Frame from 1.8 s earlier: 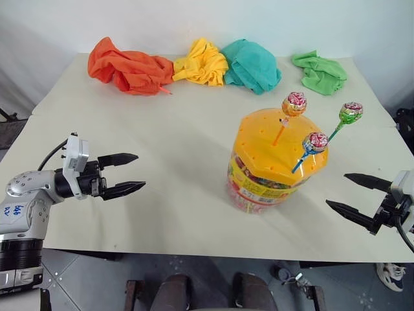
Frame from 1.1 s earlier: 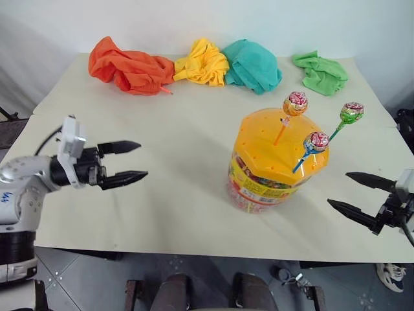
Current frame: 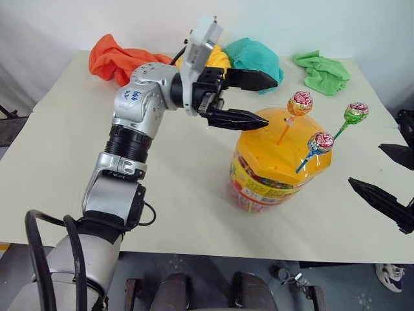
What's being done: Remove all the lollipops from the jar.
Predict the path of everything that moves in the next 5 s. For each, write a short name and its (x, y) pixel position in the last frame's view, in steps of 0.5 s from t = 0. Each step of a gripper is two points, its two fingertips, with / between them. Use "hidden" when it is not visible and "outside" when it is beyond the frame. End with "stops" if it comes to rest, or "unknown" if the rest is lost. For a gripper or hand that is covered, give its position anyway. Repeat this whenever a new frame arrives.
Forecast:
orange lollipop: (296, 114) (297, 114) (307, 89) (286, 80) (220, 124) (153, 168) (159, 172) (163, 173) (167, 174) stops
blue lollipop: (318, 149) (318, 149) (318, 149) (318, 149) (318, 149) (318, 149) (318, 149) (318, 149) (318, 149) (318, 149) (322, 140)
left gripper: (278, 84)/(269, 122) (292, 107)/(286, 137) (310, 93)/(308, 108) (292, 86)/(292, 92) (224, 128)/(224, 131) (156, 169)/(156, 171) (161, 155)/(159, 167) (166, 133)/(160, 159) (171, 112)/(161, 150) (180, 116)/(166, 155) (178, 115)/(164, 155)
right gripper: (378, 146)/(348, 179) (385, 144)/(353, 174) (390, 141)/(357, 171) (383, 146)/(353, 177) (366, 155)/(343, 189) (349, 164)/(332, 201) (341, 159)/(324, 199) (334, 154)/(316, 196) (328, 148)/(309, 194) (291, 138)/(281, 176) (290, 137)/(288, 143)

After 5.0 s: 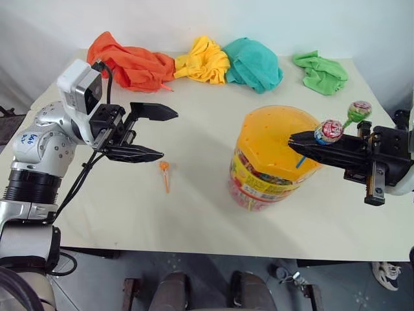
blue lollipop: (322, 140) (388, 110) (410, 171) (361, 187) hidden hidden hidden hidden hidden hidden hidden
green lollipop: (353, 119) (353, 119) (353, 119) (353, 119) (353, 119) (353, 119) (354, 119) (359, 111) (374, 86) (413, 137) (380, 174)
left gripper: (178, 115)/(164, 155) (184, 119)/(170, 158) (176, 126)/(167, 162) (161, 130)/(155, 164) (153, 121)/(147, 157) (155, 104)/(148, 142) (157, 95)/(149, 133) (156, 95)/(148, 134) (158, 97)/(149, 137) (166, 98)/(158, 135) (169, 104)/(161, 140)
right gripper: (290, 137)/(288, 143) (365, 92)/(362, 98) (398, 150)/(396, 153) (364, 180)/(362, 182) (358, 182)/(341, 186) (371, 153)/(343, 168) (349, 118)/(325, 138) (332, 109)/(325, 117) (340, 84)/(338, 88) (397, 117)/(395, 120) (363, 174)/(361, 176)

